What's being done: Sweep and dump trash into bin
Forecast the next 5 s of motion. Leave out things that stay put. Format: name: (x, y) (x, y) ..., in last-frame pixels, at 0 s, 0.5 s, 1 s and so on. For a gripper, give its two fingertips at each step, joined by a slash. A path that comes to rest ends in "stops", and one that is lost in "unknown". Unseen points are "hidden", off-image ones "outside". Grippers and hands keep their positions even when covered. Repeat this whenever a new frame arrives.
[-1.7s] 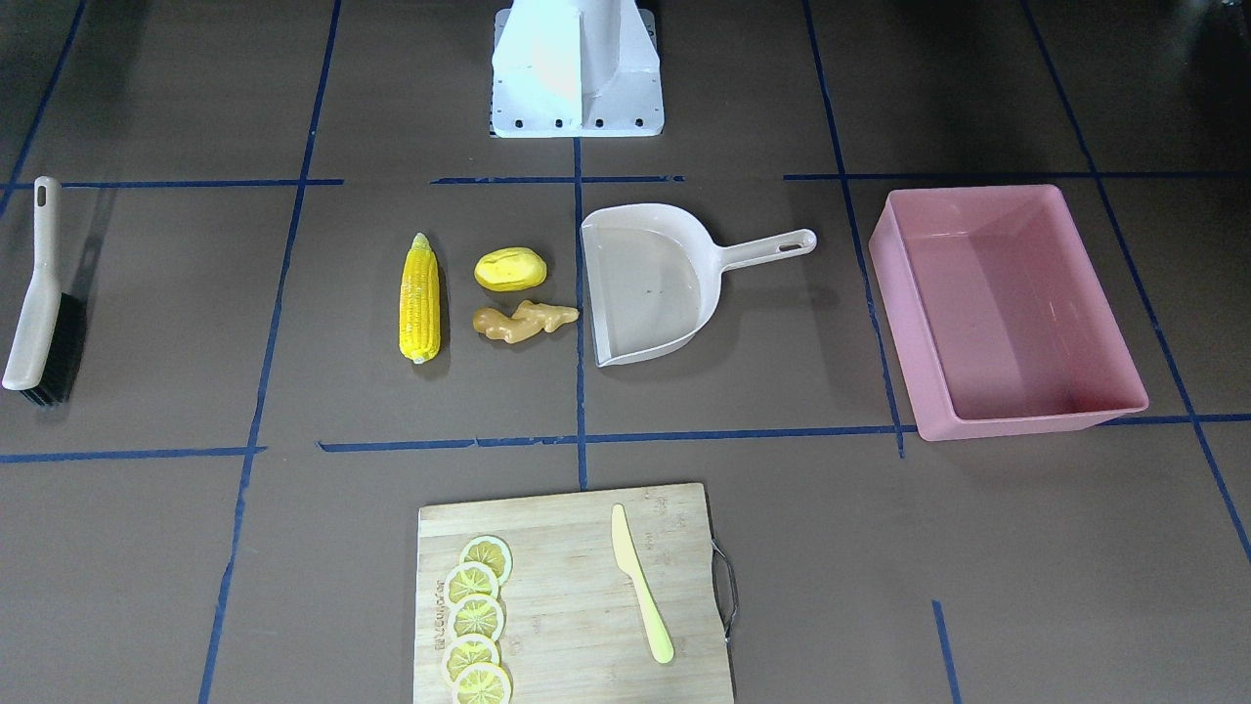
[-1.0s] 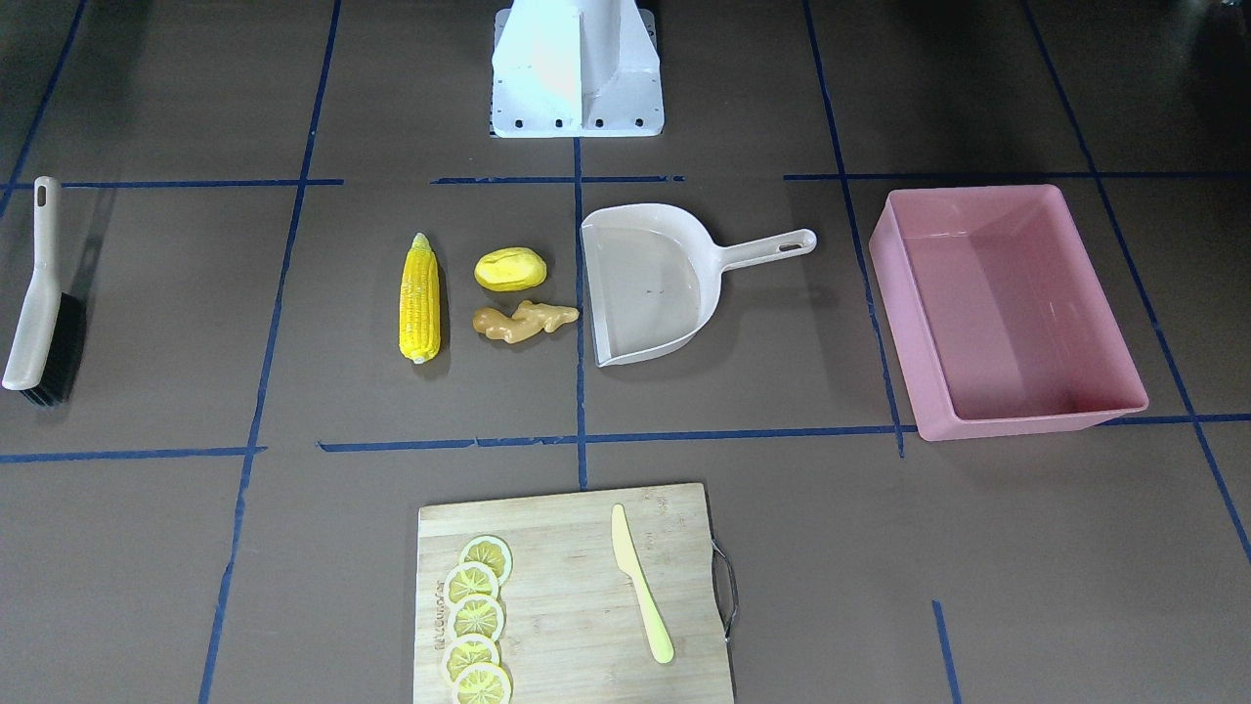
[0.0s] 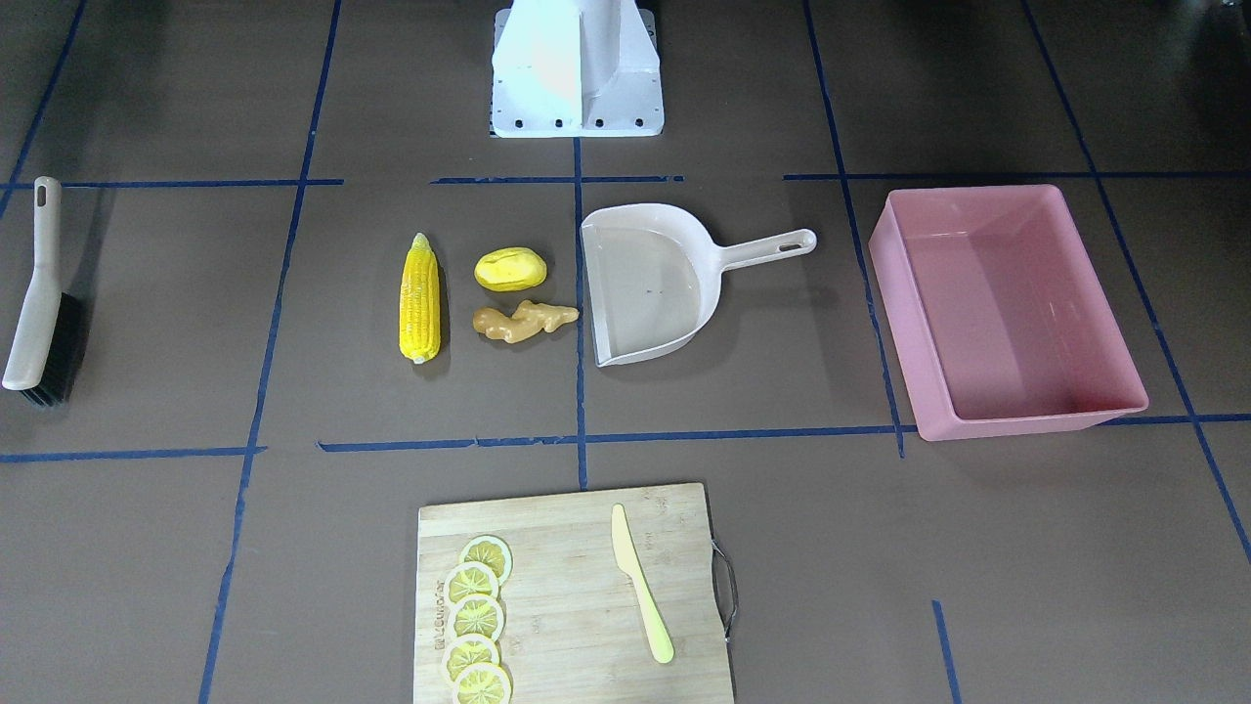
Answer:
robot's left gripper: outside outside outside outside outside outside outside outside (1193, 340)/(1119, 286) (1001, 350)/(949, 287) (867, 323)/(831, 261)
robot's right gripper: outside outside (30, 239)/outside (56, 255)/outside (79, 257)/(12, 267) (65, 263)/(45, 266) (64, 258)/(44, 262) (68, 261)/(48, 263) stops

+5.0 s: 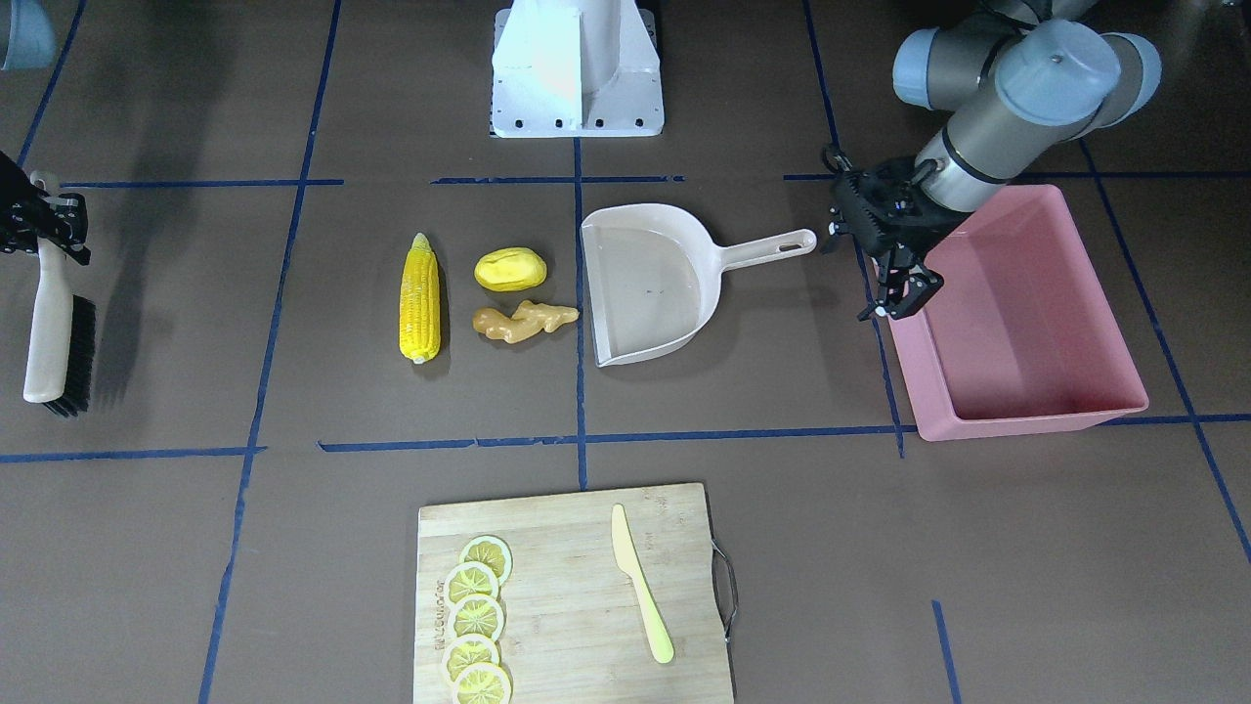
robot's left gripper: (862, 321)/(827, 259) (803, 292)/(774, 233) (771, 282)/(747, 226) (760, 279)/(740, 225) (754, 280)/(736, 229) (746, 282)/(731, 236) (746, 278)/(741, 260) (757, 294)/(753, 276) (758, 298)/(754, 280) (760, 300)/(756, 281) (752, 309)/(750, 290)

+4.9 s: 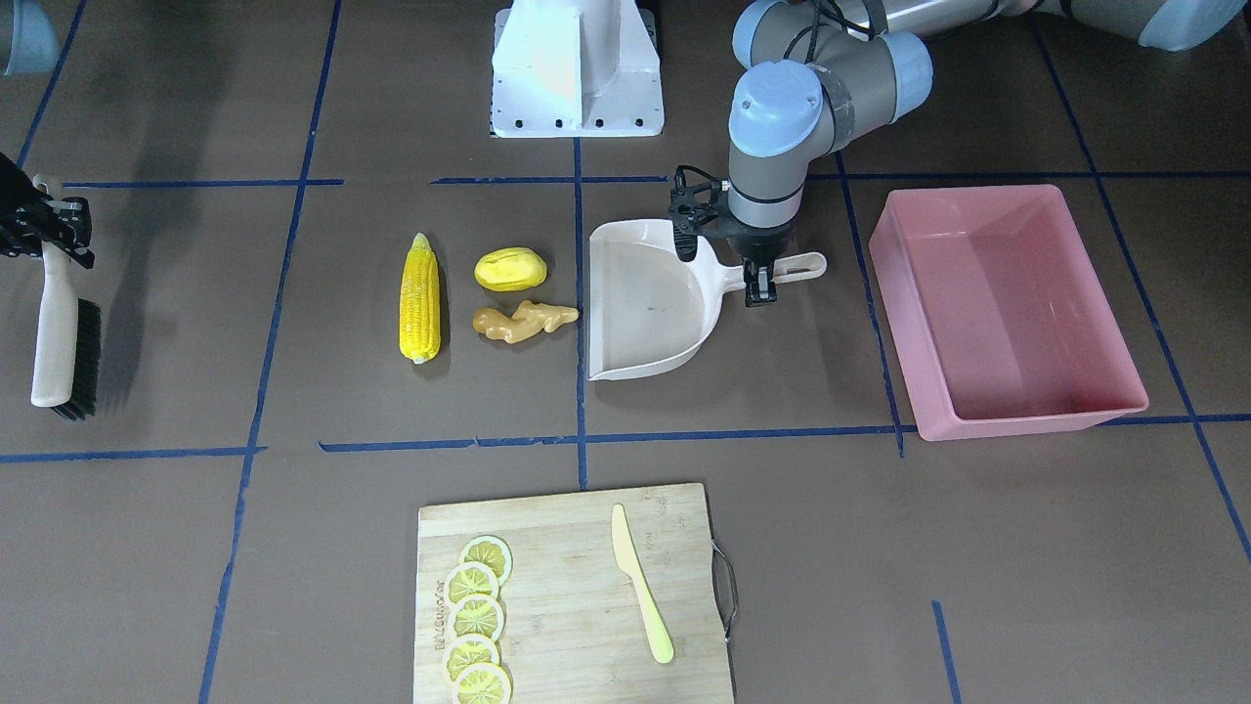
white hand brush with black bristles: (63, 321) (63, 321) (66, 319) (76, 315) (125, 307) (194, 297) (264, 288) (321, 281) (369, 278) (418, 274) (461, 269)
yellow corn cob: (418, 301) (418, 301) (418, 301) (418, 301) (418, 301) (418, 301) (418, 301) (430, 300) (450, 299) (471, 298) (500, 295)
yellow lemon: (510, 270) (510, 270) (510, 270) (510, 270) (510, 270) (510, 270) (510, 270) (515, 269) (523, 269) (531, 268) (553, 262)
ginger root: (522, 321) (522, 321) (522, 321) (522, 321) (522, 321) (522, 321) (522, 321) (527, 320) (537, 319) (546, 317) (567, 310)
robot's right gripper: (76, 268)/(56, 271) (77, 267)/(56, 270) (78, 267)/(57, 270) (86, 264)/(65, 267) (143, 255)/(124, 257) (204, 243)/(185, 244) (282, 235)/(265, 237) (346, 238)/(329, 240) (405, 236)/(389, 239) (444, 233)/(428, 236) (489, 232)/(473, 234)

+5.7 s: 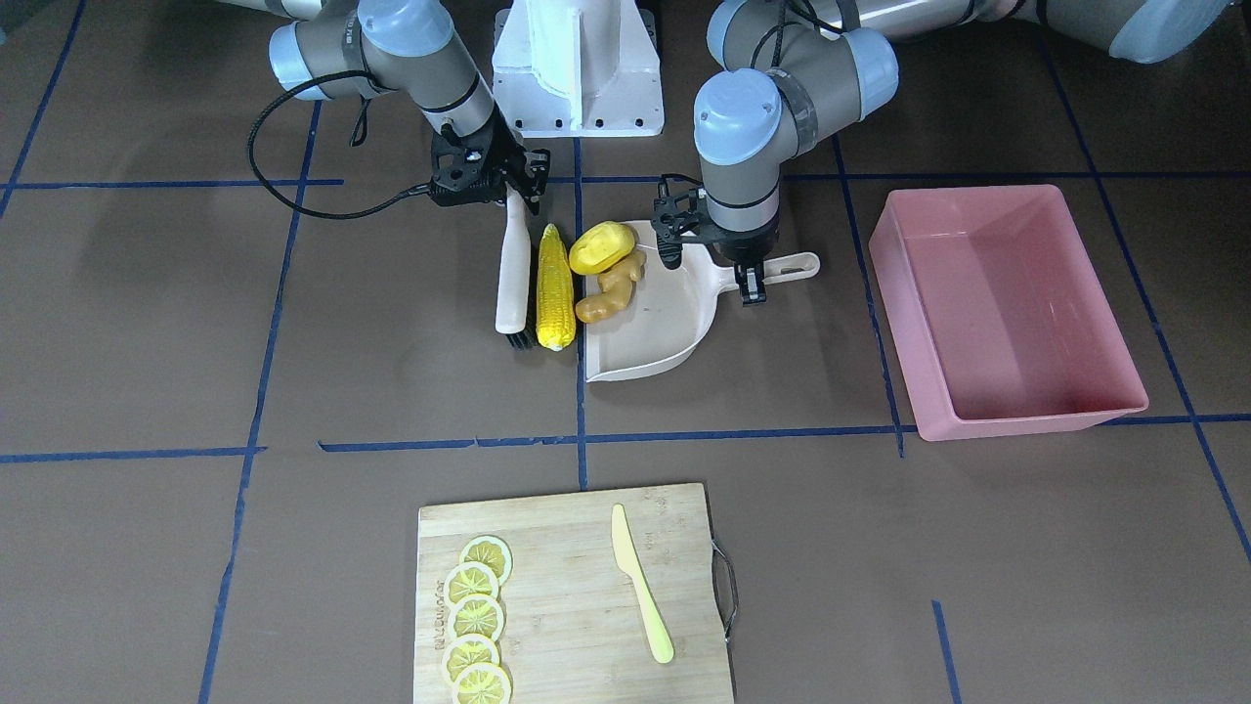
white hand brush with black bristles: (516, 260) (541, 256) (557, 253) (568, 252) (578, 251) (585, 249) (591, 248) (593, 247) (590, 248) stops
yellow corn cob: (555, 289) (578, 288) (595, 286) (608, 284) (621, 282) stops
yellow lemon: (602, 246) (626, 252) (640, 255) (649, 255) (657, 256) (664, 257) stops
ginger root: (612, 289) (636, 296) (651, 303) (661, 309) (672, 316) stops
robot's right gripper: (533, 219)/(517, 221) (565, 217)/(549, 220) (578, 212)/(562, 214) (590, 215)/(574, 217) (601, 215)/(585, 217) (606, 211)/(590, 213) (613, 207)/(597, 209) (616, 206)/(600, 208) (615, 203)/(599, 206) (607, 206)/(591, 209) (604, 206)/(587, 209)

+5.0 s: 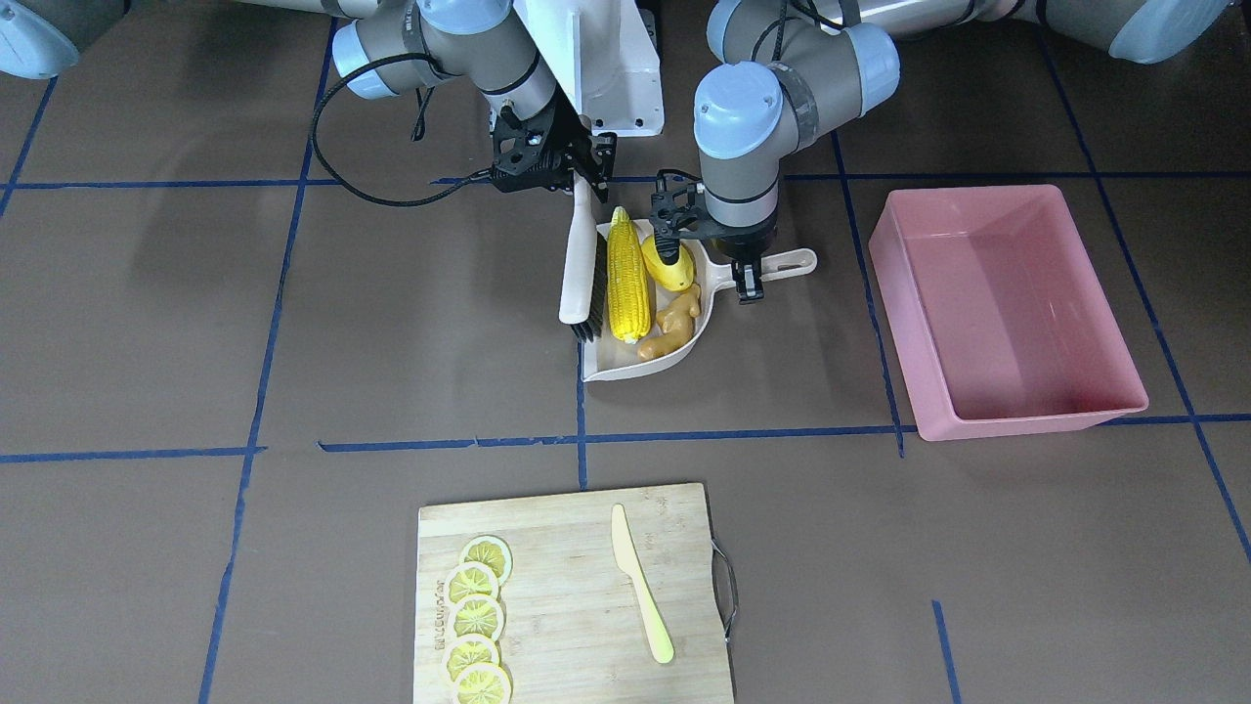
white hand brush with black bristles: (581, 250) (574, 247) (567, 244) (560, 241) (533, 241) (518, 246) (512, 251) (509, 254) stops
white dustpan: (657, 295) (657, 295) (657, 295) (657, 295) (655, 295) (658, 292) (691, 289) (774, 285) (883, 281) (992, 278) (1068, 282)
yellow corn cob: (625, 278) (625, 278) (624, 278) (624, 278) (622, 276) (624, 274) (658, 269) (736, 265) (838, 262) (939, 259) (1014, 264)
yellow lemon: (669, 262) (666, 264) (663, 266) (661, 268) (661, 266) (663, 262) (697, 254) (778, 249) (885, 245) (991, 242) (1066, 247)
ginger root: (674, 325) (674, 325) (674, 325) (674, 325) (673, 323) (678, 324) (716, 321) (799, 319) (904, 319) (1009, 319) (1085, 324)
robot's left gripper: (747, 306)/(744, 287) (747, 306)/(744, 287) (747, 306)/(744, 287) (747, 306)/(744, 287) (747, 306)/(744, 288) (750, 303)/(746, 284) (789, 297)/(782, 277) (851, 274)/(844, 253) (974, 288)/(967, 265) (1102, 284)/(1095, 261) (1177, 315)/(1171, 292)
robot's right gripper: (603, 206)/(587, 209) (600, 204)/(584, 207) (595, 200)/(578, 203) (583, 199)/(567, 201) (546, 197)/(529, 198) (528, 205)/(510, 206) (523, 208)/(505, 209) (515, 213)/(498, 214) stops

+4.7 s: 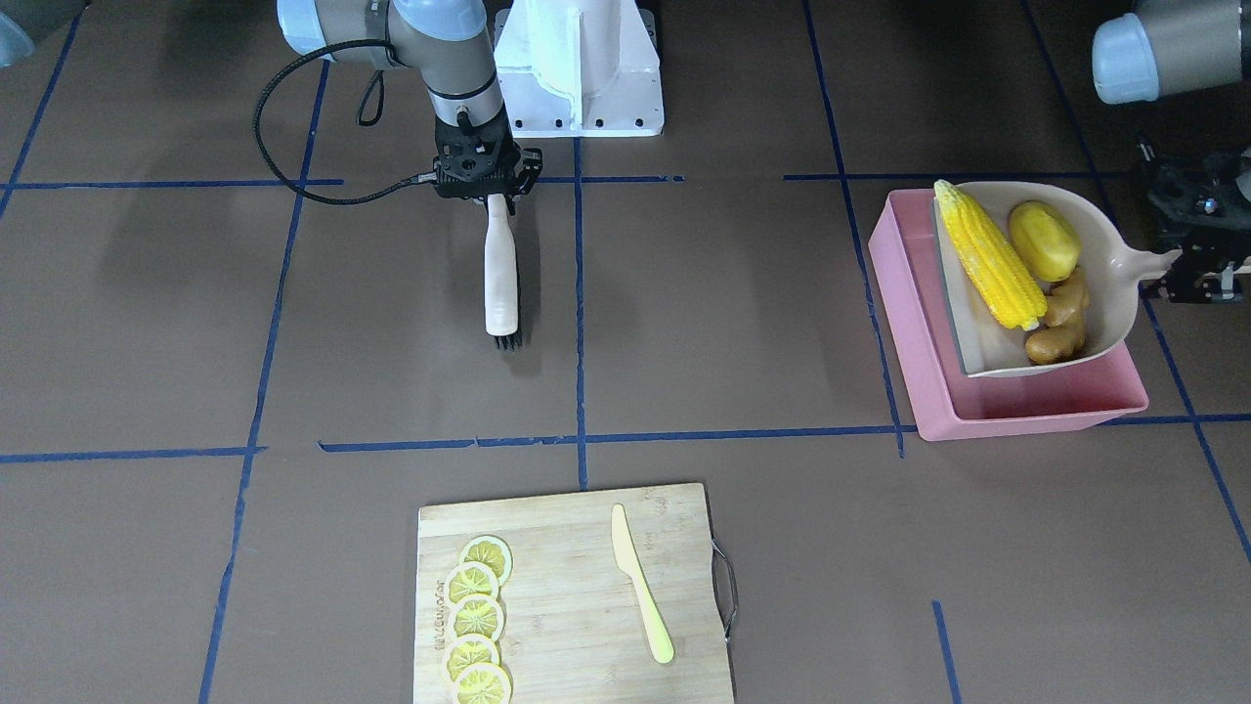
white dustpan: (1046, 276) (1090, 288) (1119, 289) (1138, 282) (1156, 275) (1159, 271) (1148, 268) (1137, 266) (1091, 254) (1013, 248) (903, 250)
yellow corn cob: (989, 258) (1039, 269) (1037, 290) (1000, 318) (963, 345) (952, 360) (963, 364) (973, 368) stops
yellow lemon: (1044, 241) (1087, 253) (1098, 257) (1087, 254) (1076, 252) (1037, 252) (972, 254) (909, 256) (909, 256) (909, 256) hidden
ginger root: (1061, 319) (1108, 330) (1122, 330) (1115, 322) (1108, 315) (1072, 308) (1010, 303) (950, 297) (948, 298) (946, 299) hidden
robot's left gripper: (1149, 295)/(1142, 272) (1195, 318)/(1188, 295) (1249, 318)/(1240, 295) outside outside outside outside outside (1233, 249)/(1222, 227) (1164, 243)/(1148, 223) (982, 243)/(968, 224)

